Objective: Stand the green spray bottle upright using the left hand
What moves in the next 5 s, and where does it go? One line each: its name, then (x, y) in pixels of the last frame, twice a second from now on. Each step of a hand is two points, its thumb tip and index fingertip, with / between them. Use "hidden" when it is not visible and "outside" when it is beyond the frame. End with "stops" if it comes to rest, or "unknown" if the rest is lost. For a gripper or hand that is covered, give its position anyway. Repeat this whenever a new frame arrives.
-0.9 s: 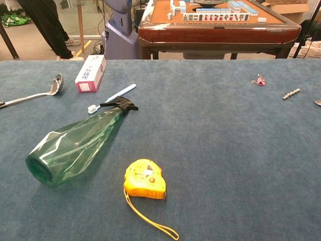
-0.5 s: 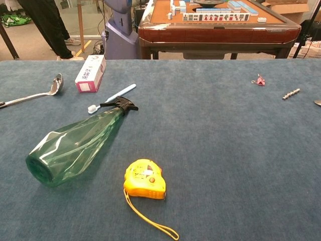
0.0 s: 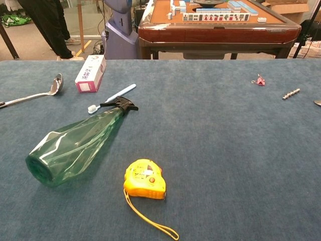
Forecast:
green spray bottle: (77, 144) (77, 144) (77, 144) (77, 144) (77, 144) (74, 128) (69, 118) (67, 117) (67, 116) (67, 116) (68, 119)
left robot hand: outside (0, 110)/(34, 57) (38, 135)/(77, 76) (67, 153)/(109, 93) (83, 161)/(124, 107) (61, 145)/(96, 97) (42, 130)/(73, 86) (65, 119)/(95, 78) (87, 117)/(104, 88) (102, 116)/(104, 97) (106, 127)/(105, 107)

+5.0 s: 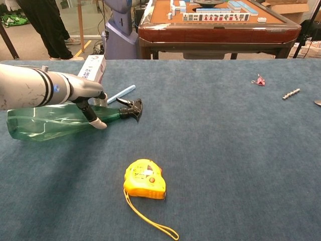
green spray bottle: (68, 119) (66, 116) (71, 109) (81, 85) (87, 72) (91, 75) (87, 76) (77, 80) (82, 82) stops
left robot hand: (106, 127)/(105, 107) (91, 127)/(102, 107) (96, 118)/(106, 96) (104, 79)/(104, 51) (102, 56)/(95, 29) (97, 61)/(87, 32) (87, 71)/(83, 36) (67, 74)/(63, 36) (66, 78)/(61, 37) (59, 75)/(61, 41) (44, 76)/(52, 46)

